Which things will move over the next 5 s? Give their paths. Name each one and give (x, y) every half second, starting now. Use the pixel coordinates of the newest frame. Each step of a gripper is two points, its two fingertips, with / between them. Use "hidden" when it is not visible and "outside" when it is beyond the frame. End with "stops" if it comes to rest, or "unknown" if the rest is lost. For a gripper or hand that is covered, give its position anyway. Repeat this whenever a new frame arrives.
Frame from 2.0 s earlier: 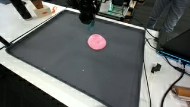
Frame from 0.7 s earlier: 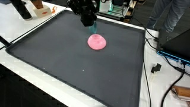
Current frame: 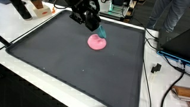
teal plastic scoop: (100, 31) (104, 28) (104, 28) (104, 29) (103, 30) (103, 30) (102, 30) (101, 30) (100, 29) (99, 29) (96, 29)
gripper: (92, 27)/(99, 22) (95, 26)/(101, 21) (95, 25)/(101, 19) (94, 27)/(100, 21) (94, 29)/(99, 23) (94, 30)/(99, 25) (93, 30)/(98, 25) (92, 29)/(97, 24) (91, 28)/(97, 22) (89, 26)/(96, 22) (88, 24)/(96, 21)

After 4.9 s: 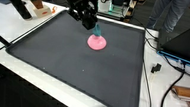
teal plastic scoop: (96, 29) (94, 28) (92, 27) (93, 27) (93, 27) (94, 30) (96, 33) (97, 37) (97, 41) stops
gripper: (88, 24)/(96, 21) (87, 21)/(95, 20) (86, 19)/(95, 19) (87, 19)/(96, 18) (87, 21)/(96, 19) (85, 26)/(92, 22) (87, 32)/(92, 27) (88, 36)/(93, 31) (88, 41)/(93, 36) (87, 42)/(93, 38) (87, 42)/(92, 38)

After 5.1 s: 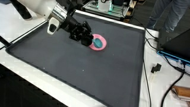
teal plastic scoop: (96, 42) (96, 42) (96, 43) (95, 43) (95, 42) (96, 42) (95, 39) (95, 36) (94, 34) (92, 34) (92, 33)
gripper: (87, 42)/(92, 38) (86, 42)/(90, 40) (86, 42)/(91, 40) (85, 42)/(90, 40) (86, 42)/(90, 40) (87, 41)/(92, 39) (88, 39)/(93, 36) (88, 33)/(95, 29) (87, 30)/(95, 28) (88, 27)/(97, 26) (88, 24)/(97, 25)

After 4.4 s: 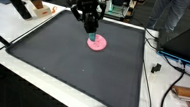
teal plastic scoop: (92, 34) (92, 33) (91, 32) (91, 31) (87, 30) (84, 28) (82, 25) (80, 25) (80, 26) (79, 27) (78, 27)
gripper: (87, 27)/(97, 27) (88, 24)/(97, 25) (88, 24)/(97, 24) (87, 24)/(96, 24) (85, 22)/(93, 26) (84, 20)/(91, 26) (84, 18)/(90, 25) (82, 20)/(87, 27) (82, 21)/(86, 28) (81, 22)/(85, 30) (80, 23)/(84, 30)

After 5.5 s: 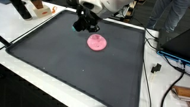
teal plastic scoop: (76, 27) (76, 28) (79, 28) (83, 30) (87, 30) (91, 31) (95, 31) (97, 32) (99, 34) stops
gripper: (78, 22)/(83, 29) (76, 20)/(83, 27) (77, 19)/(85, 24) (79, 22)/(88, 24) (81, 24)/(90, 24) (85, 25)/(93, 22) (88, 26)/(96, 23) (90, 28)/(97, 24) (91, 31)/(97, 26) stops

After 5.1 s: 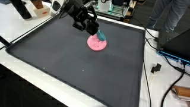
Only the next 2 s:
teal plastic scoop: (100, 34) (102, 30) (101, 25) (99, 23) (96, 22)
gripper: (92, 32)/(98, 27) (94, 27)/(100, 21) (93, 21)/(100, 16) (92, 16)/(101, 12) (92, 13)/(102, 12)

